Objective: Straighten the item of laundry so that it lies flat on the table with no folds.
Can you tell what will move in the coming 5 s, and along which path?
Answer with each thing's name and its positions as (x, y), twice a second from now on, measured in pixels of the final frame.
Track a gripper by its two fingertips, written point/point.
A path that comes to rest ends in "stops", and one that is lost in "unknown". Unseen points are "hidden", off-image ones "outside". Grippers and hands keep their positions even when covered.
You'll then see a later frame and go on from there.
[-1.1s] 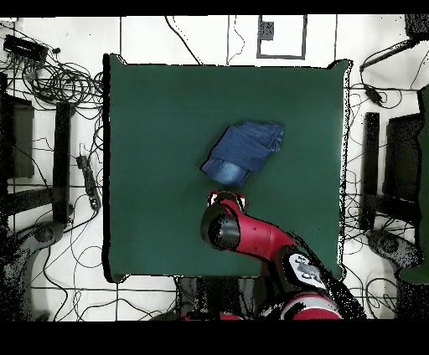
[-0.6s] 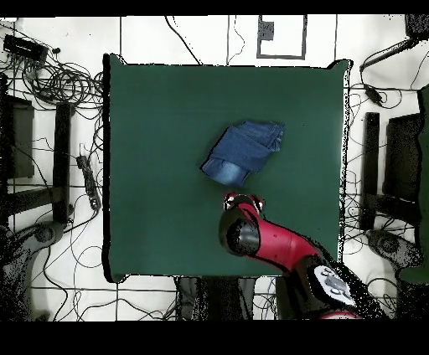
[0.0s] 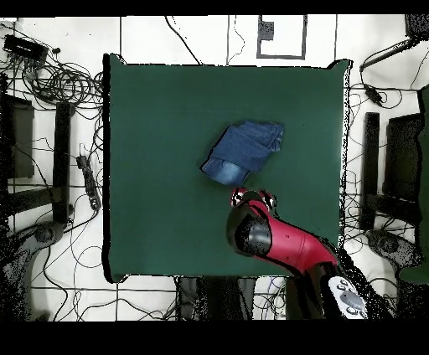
gripper: (248, 186)/(261, 189) (256, 175)/(269, 178) (265, 160)/(279, 163) (271, 149)/(285, 153) (269, 147)/(281, 151) (265, 143)/(277, 147) (264, 138)/(276, 142) (262, 138)/(273, 144) (259, 138)/(270, 144) (259, 137)/(269, 145) (262, 141)/(264, 142)

